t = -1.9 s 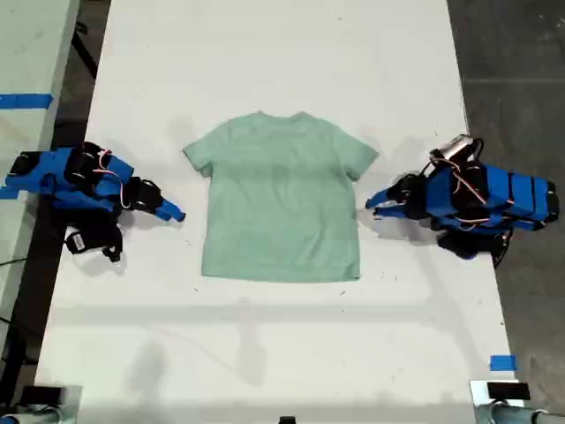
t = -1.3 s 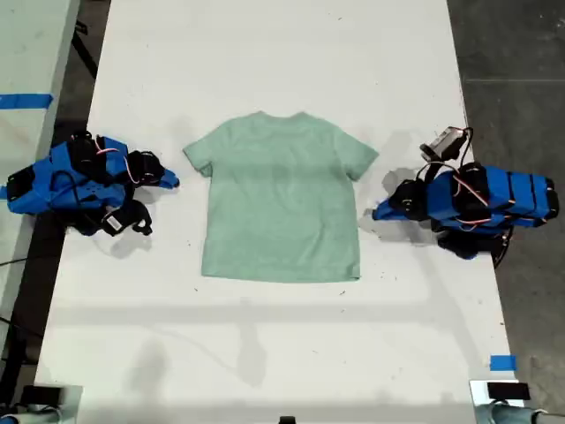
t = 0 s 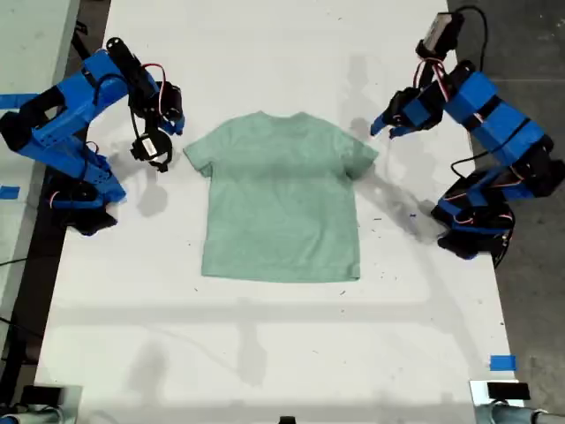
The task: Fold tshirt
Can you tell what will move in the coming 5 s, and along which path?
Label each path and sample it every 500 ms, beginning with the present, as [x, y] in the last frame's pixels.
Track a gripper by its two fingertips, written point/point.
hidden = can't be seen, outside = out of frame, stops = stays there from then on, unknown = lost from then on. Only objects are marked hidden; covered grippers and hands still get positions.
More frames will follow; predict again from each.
green t-shirt: [282, 195] [282, 195] [283, 195] [290, 195] [287, 197] [283, 198] [282, 199] [282, 199] [276, 195] [269, 190] [271, 193]
left gripper: [173, 133]/[180, 132] [174, 134]/[181, 133] [175, 136]/[183, 134] [176, 139]/[184, 138] [176, 141]/[187, 141] [177, 143]/[190, 143] [182, 139]/[214, 138] [195, 142]/[225, 141] [207, 145]/[216, 145] [216, 127]/[221, 127] [262, 146]/[269, 147]
right gripper: [390, 136]/[372, 133] [390, 146]/[359, 140] [383, 157]/[362, 155] [376, 152]/[370, 151] [352, 150]/[336, 149] [328, 148]/[302, 147] [331, 150]/[305, 150] [344, 155]/[321, 155] [348, 158]/[331, 158] [351, 159]/[338, 159] [353, 161]/[342, 161]

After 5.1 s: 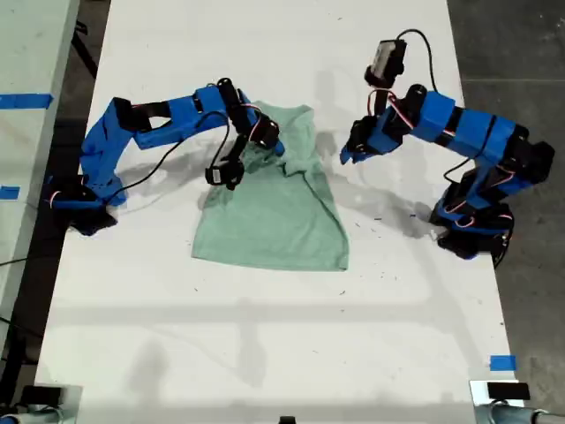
left gripper: [273, 152]/[281, 153] [223, 144]/[231, 146] [190, 173]/[207, 175] [182, 191]/[202, 194] [185, 197]/[205, 202] [186, 198]/[206, 203] [186, 198]/[206, 203] [195, 201]/[216, 207] [214, 215]/[238, 220] [228, 231]/[249, 235] [241, 231]/[261, 236]
right gripper: [354, 162]/[343, 162] [364, 168]/[349, 167] [368, 199]/[339, 201] [363, 224]/[337, 226] [352, 239]/[343, 239] [331, 238]/[326, 238] [310, 241]/[288, 241] [319, 237]/[287, 237] [337, 228]/[303, 228] [340, 228]/[307, 228] [342, 228]/[310, 227]

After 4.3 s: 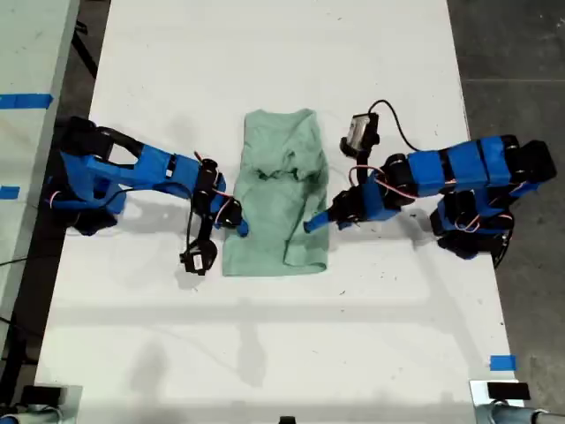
green t-shirt: [276, 196] [276, 194] [275, 193] [275, 191] [275, 191] [275, 191] [275, 191] [275, 191] [274, 191] [274, 199] [273, 220]
left gripper: [222, 231]/[244, 234] [236, 231]/[256, 235] [250, 231]/[269, 236] [263, 231]/[282, 238] [230, 214]/[256, 221] [184, 211]/[216, 213] [206, 217]/[237, 223] [231, 240]/[256, 244] [244, 248]/[258, 249] [252, 256]/[258, 255] [254, 259]/[260, 257]
right gripper: [339, 228]/[305, 228] [341, 228]/[309, 228] [344, 228]/[312, 227] [346, 229]/[315, 227] [355, 226]/[326, 222] [378, 225]/[350, 218] [352, 237]/[319, 234] [303, 256]/[274, 257] [290, 263]/[274, 264] [288, 272]/[283, 271] [293, 272]/[289, 270]

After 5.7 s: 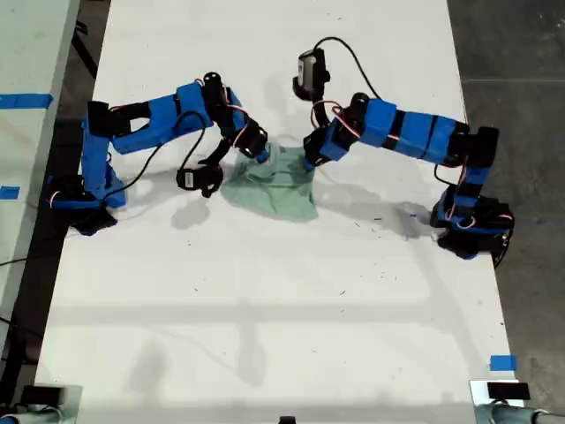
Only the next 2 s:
left gripper: [260, 161]/[264, 159] [250, 150]/[269, 154] [209, 134]/[222, 136] [192, 158]/[204, 157] [174, 182]/[185, 179]
right gripper: [311, 168]/[306, 166] [307, 175]/[287, 182] [353, 170]/[323, 168] [369, 191]/[344, 191] [385, 213]/[365, 214]

